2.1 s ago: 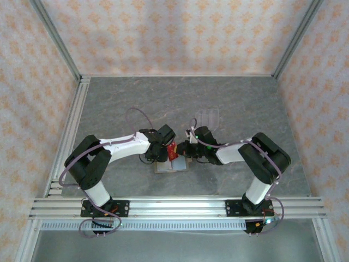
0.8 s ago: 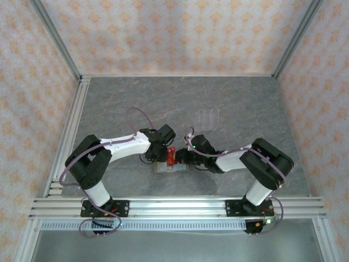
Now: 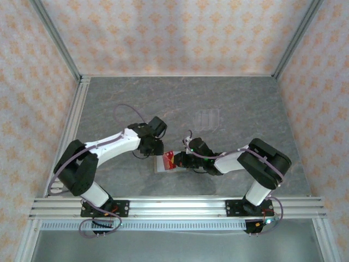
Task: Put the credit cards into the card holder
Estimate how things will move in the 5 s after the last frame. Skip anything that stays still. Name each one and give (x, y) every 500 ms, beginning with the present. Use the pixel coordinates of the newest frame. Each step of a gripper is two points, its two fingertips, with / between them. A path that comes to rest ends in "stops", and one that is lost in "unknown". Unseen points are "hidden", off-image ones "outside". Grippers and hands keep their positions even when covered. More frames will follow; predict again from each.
red credit card: (168, 160) (168, 161) (166, 161) (165, 162) (164, 163) (164, 162) (164, 162) (168, 161) (177, 159) hidden hidden
taupe card holder: (171, 162) (171, 162) (171, 162) (171, 163) (170, 163) (170, 163) (170, 163) (174, 162) (182, 159) stops
robot's left gripper: (154, 152)/(160, 152) (155, 157)/(156, 156) (154, 161)/(154, 161) (154, 161)/(154, 161) (154, 161)/(154, 161) (154, 161)/(154, 161) (154, 161)/(154, 161) (154, 160)/(155, 160) (166, 158)/(167, 158) (169, 156)/(170, 156) (148, 156)/(152, 155)
robot's right gripper: (173, 160)/(173, 160) (173, 160)/(173, 160) (170, 160)/(170, 160) (168, 161)/(168, 161) (164, 162)/(168, 163) (171, 154)/(182, 154) (187, 155)/(201, 155) (189, 158)/(197, 157) (195, 150)/(195, 150) (173, 147)/(175, 147) (170, 142)/(179, 144)

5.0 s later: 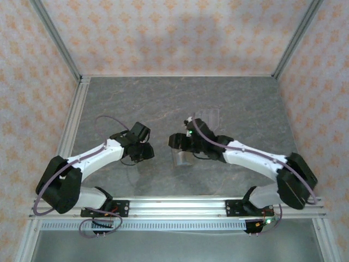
robot's left gripper: (148, 156)/(152, 155) (153, 146)/(157, 145) (168, 148)/(172, 148) (168, 154)/(171, 154) (169, 151)/(172, 151) (179, 149)/(182, 149) (175, 155)/(178, 155) (175, 155)/(177, 155) (157, 144)/(165, 143) (151, 142)/(159, 142) (152, 144)/(160, 143)
robot's right gripper: (170, 142)/(179, 143) (188, 149)/(188, 149) (181, 152)/(188, 153) (182, 150)/(192, 151) (192, 149)/(197, 150) (196, 150)/(205, 153) (190, 151)/(199, 154) (183, 153)/(184, 154) (207, 137)/(209, 138) (195, 149)/(198, 148) (193, 141)/(202, 141)

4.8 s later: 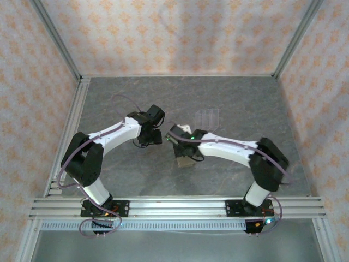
robot's left gripper: (150, 143)/(158, 142) (164, 152)/(172, 152) (167, 154)/(175, 155) stops
robot's right gripper: (180, 150)/(190, 147) (194, 147)/(200, 147) (195, 149)/(197, 149) (196, 151)/(196, 151) (190, 151)/(190, 151) (187, 152)/(187, 152) stops

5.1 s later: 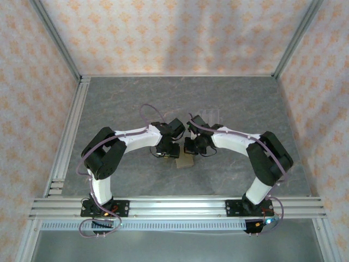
robot's left gripper: (168, 155)/(175, 156) (168, 156)/(175, 157) (168, 156)/(175, 156) (167, 155)/(174, 155) (143, 129)/(159, 127) (101, 120)/(121, 112) (100, 124)/(117, 115) (114, 102)/(136, 95) (104, 93)/(132, 90) (85, 116)/(109, 109) (97, 128)/(116, 124)
robot's right gripper: (186, 152)/(186, 152) (186, 153)/(186, 153) (185, 155)/(185, 155) (184, 154)/(185, 154) (176, 136)/(194, 137) (219, 105)/(239, 113) (237, 114)/(255, 123) (235, 112)/(253, 121) (233, 111)/(251, 119) (234, 113)/(253, 120) (238, 122)/(257, 127)

